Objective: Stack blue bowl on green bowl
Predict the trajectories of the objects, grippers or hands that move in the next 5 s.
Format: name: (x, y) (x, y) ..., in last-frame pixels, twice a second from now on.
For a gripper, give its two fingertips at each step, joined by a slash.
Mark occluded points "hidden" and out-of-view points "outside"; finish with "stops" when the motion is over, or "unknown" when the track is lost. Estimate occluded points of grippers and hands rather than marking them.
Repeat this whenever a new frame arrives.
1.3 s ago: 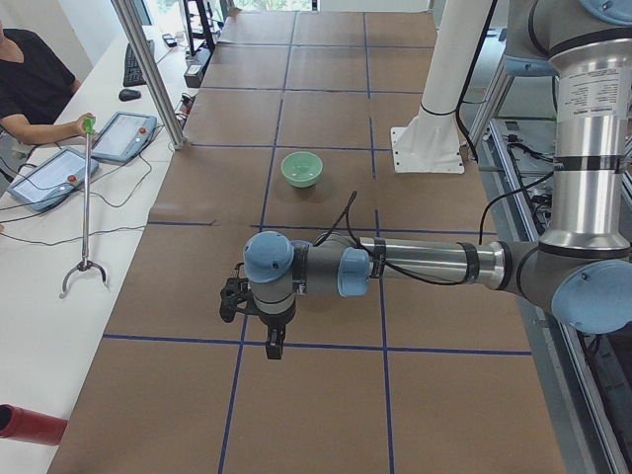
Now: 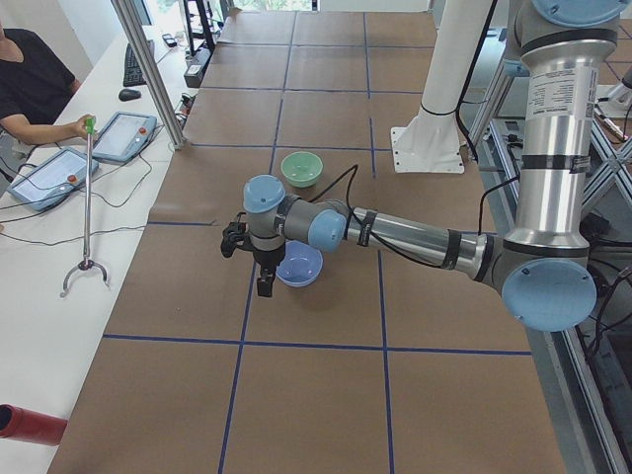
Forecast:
blue bowl: (298, 265) (298, 265) (298, 265) (297, 260) (288, 237) (279, 213) (272, 189) (280, 157) (288, 149) (294, 154) (298, 161)
robot's left gripper: (268, 296)/(276, 268) (282, 290)/(285, 265) (292, 298)/(294, 273) (295, 295)/(296, 277) (298, 277)/(298, 276) (289, 254)/(289, 252) (272, 207)/(272, 206) (285, 168)/(285, 167) (296, 165)/(296, 164) (302, 168)/(302, 167) (305, 169)/(305, 168)

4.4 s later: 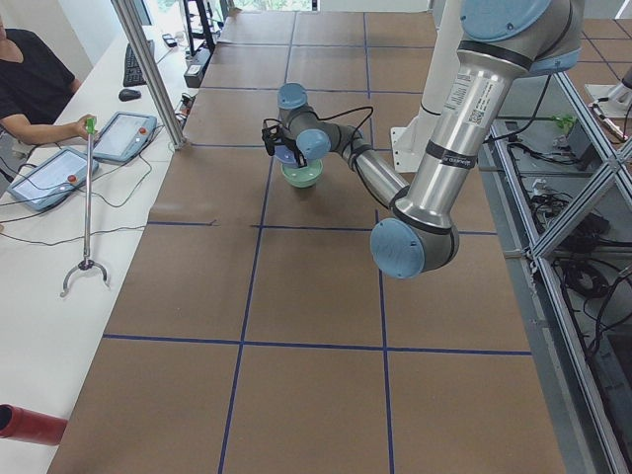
blue bowl: (293, 152) (297, 159) (301, 166) stops
robot's left gripper: (301, 167)/(300, 166) (305, 169)/(305, 168) (305, 174)/(304, 170) (303, 179)/(298, 158) (274, 176)/(274, 153) (244, 215)/(251, 191) (258, 296)/(268, 267) (280, 342)/(287, 309) (287, 351)/(292, 316) stops

